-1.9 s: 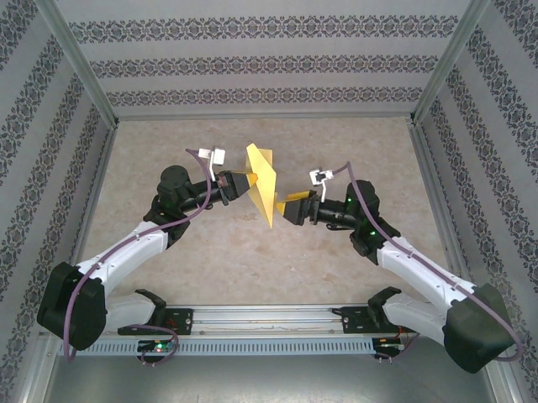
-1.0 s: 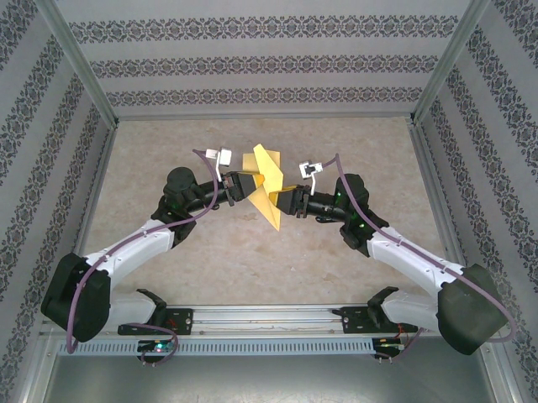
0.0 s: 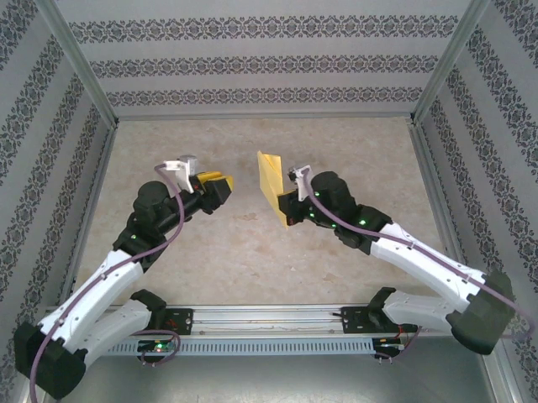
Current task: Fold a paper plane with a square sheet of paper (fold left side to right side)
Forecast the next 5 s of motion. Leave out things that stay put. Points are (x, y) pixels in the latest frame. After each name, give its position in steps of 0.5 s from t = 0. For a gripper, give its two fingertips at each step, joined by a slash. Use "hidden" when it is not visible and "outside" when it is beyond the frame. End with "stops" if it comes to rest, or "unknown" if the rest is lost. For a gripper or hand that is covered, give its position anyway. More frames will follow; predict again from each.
yellow folded paper: (272, 185) (275, 201) (280, 213) (280, 213) (280, 213) (280, 213) (280, 213) (280, 213) (278, 213) (272, 213) (271, 225)
robot's left gripper: (221, 174)/(231, 178) (170, 188)/(190, 187) (163, 192)/(185, 189) (171, 193)/(194, 191) (180, 194)/(203, 192) (200, 198)/(219, 196) (228, 210)/(243, 207) (254, 214)/(269, 211) (262, 210)/(271, 208) (264, 205)/(264, 205) (261, 217)/(261, 217)
robot's right gripper: (278, 198)/(278, 198) (283, 205)/(283, 205) (282, 221)/(283, 220) (276, 227)/(284, 221) (272, 228)/(293, 217) (289, 213)/(319, 208) (313, 209)/(337, 216) (311, 209)/(333, 218) (312, 210)/(333, 219) (311, 213)/(330, 220) (288, 217)/(300, 218)

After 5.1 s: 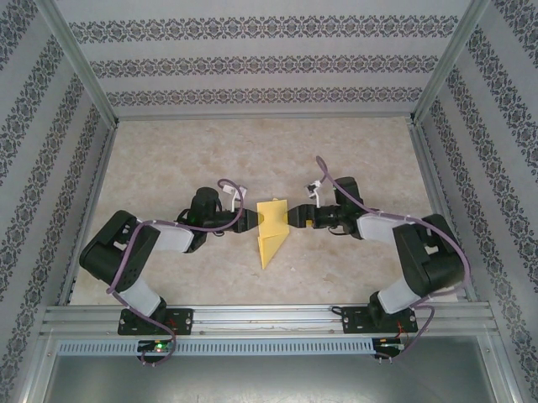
robot's left gripper: (263, 218)/(263, 218) (265, 218)/(265, 218) (264, 217)/(264, 217) (250, 211)/(257, 213) (258, 227)/(269, 234) (276, 245)/(286, 255) (269, 245)/(278, 255) (271, 247)/(274, 251) (269, 252)/(270, 252) (273, 245)/(273, 245) (279, 240)/(279, 240)
robot's right gripper: (283, 219)/(294, 219) (277, 218)/(284, 218) (282, 212)/(286, 212) (286, 211)/(286, 211) (288, 216)/(288, 216) (287, 216)/(287, 216) (288, 217)/(288, 217) (288, 218)/(288, 218) (300, 207)/(306, 211) (319, 215)/(328, 220) (311, 218)/(320, 223)

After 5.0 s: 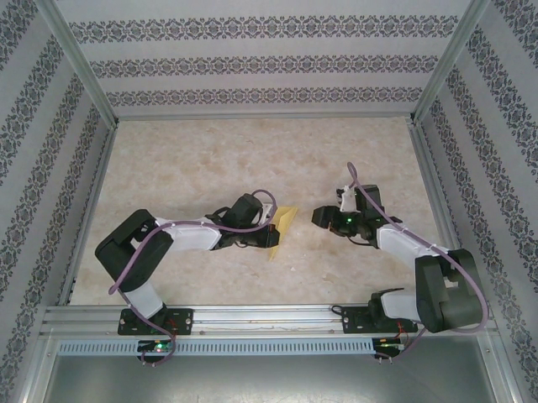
robot's left gripper: (279, 240)/(279, 240) (281, 239)/(282, 239) (284, 235)/(284, 235) (284, 235)/(284, 235) (284, 235)/(284, 235) (284, 235)/(284, 235) (277, 235)/(282, 233) (276, 227)/(282, 224) (278, 227)/(280, 226) stops
robot's right gripper: (311, 218)/(320, 223) (301, 220)/(310, 224) (295, 220)/(302, 225) (290, 218)/(297, 222) (287, 216)/(293, 220) stops

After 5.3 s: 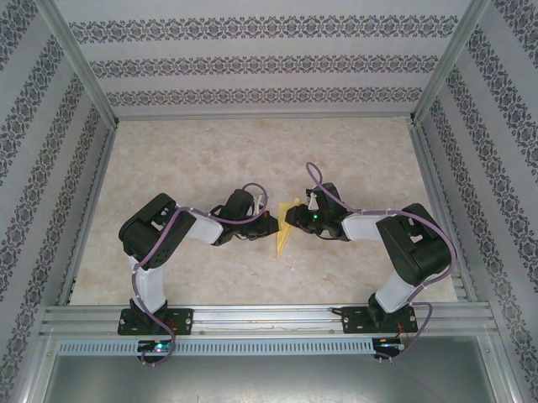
robot's left gripper: (279, 228)/(279, 228) (280, 228)/(280, 228) (281, 227)/(281, 227) (281, 228)/(281, 228) (281, 228)/(281, 228) (281, 228)/(281, 228) (281, 228)/(281, 228) (281, 228)/(282, 228) (282, 228)/(282, 228) (280, 227)/(283, 227) (274, 212)/(275, 212)

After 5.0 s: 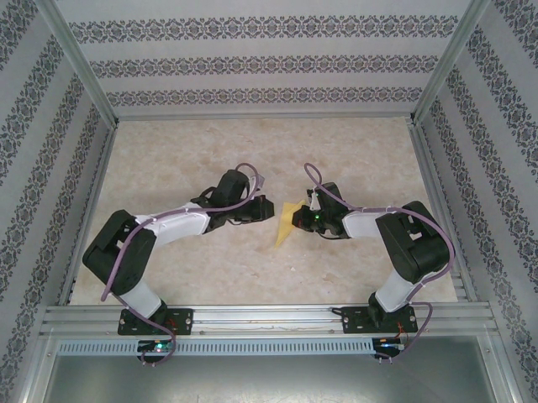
robot's left gripper: (274, 212)/(275, 212) (285, 231)/(285, 231) (283, 236)/(283, 236) stops
robot's right gripper: (294, 221)/(294, 221) (294, 221)/(294, 221) (294, 221)/(294, 221) (294, 221)/(294, 221) (291, 217)/(291, 217) (287, 228)/(287, 228) (291, 223)/(291, 223) (302, 214)/(302, 214) (309, 208)/(309, 208) (297, 207)/(297, 207) (304, 205)/(304, 205)

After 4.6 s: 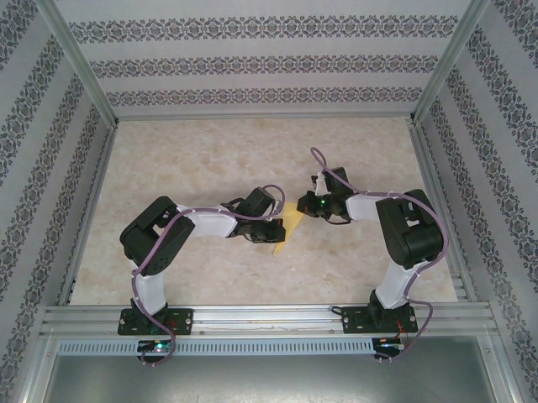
robot's left gripper: (282, 239)/(282, 239) (282, 239)/(282, 239) (282, 239)/(282, 239) (282, 239)/(282, 239) (280, 236)/(281, 236) (284, 238)/(284, 238) (284, 243)/(284, 243) (282, 248)/(282, 248) (282, 249)/(282, 249) (279, 252)/(279, 252) (270, 257)/(271, 257)
robot's right gripper: (298, 207)/(298, 207) (305, 204)/(305, 204) (305, 196)/(305, 196) (287, 224)/(287, 224) stops

